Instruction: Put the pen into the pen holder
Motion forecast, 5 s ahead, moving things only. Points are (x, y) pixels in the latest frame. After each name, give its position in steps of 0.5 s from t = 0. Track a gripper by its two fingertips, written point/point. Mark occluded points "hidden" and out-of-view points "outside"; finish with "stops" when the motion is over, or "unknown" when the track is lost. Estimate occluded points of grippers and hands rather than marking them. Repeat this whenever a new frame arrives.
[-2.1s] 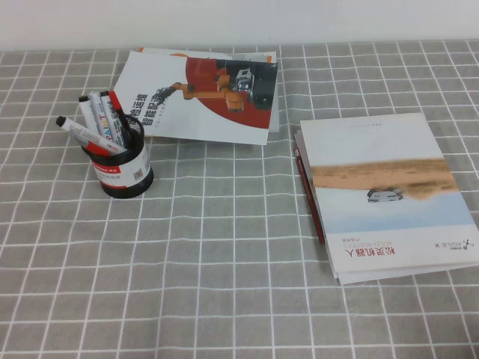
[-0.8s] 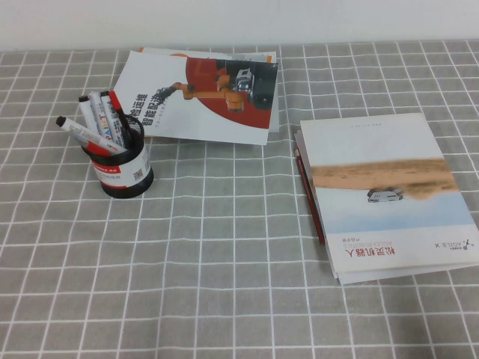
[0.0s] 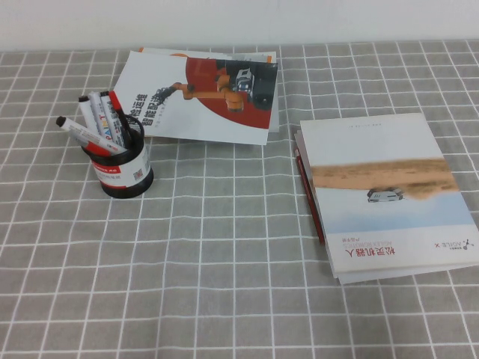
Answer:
robot's right gripper: outside outside (457, 154)/(457, 154) (350, 209)/(350, 209) (274, 186)/(274, 186) (268, 194)/(292, 183) (284, 200)/(307, 191) (289, 212)/(310, 202) (291, 210)/(313, 201) (291, 208)/(313, 201) (288, 211)/(311, 205)

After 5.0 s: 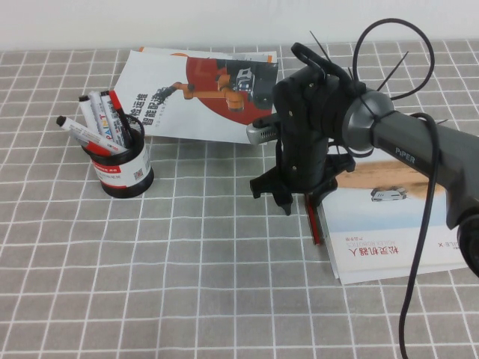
red pencil: (306, 196) (284, 195) (260, 193) (207, 161) (114, 55) (113, 81) (113, 107) (112, 117) stops
robot's right gripper: (288, 211)/(311, 205) (278, 218)/(297, 214) (267, 208)/(268, 207) (214, 186)/(216, 186) (101, 65)/(103, 65) (102, 92)/(105, 90) (116, 93)/(125, 89) (189, 117)/(190, 117) (306, 192)/(306, 192) outside outside

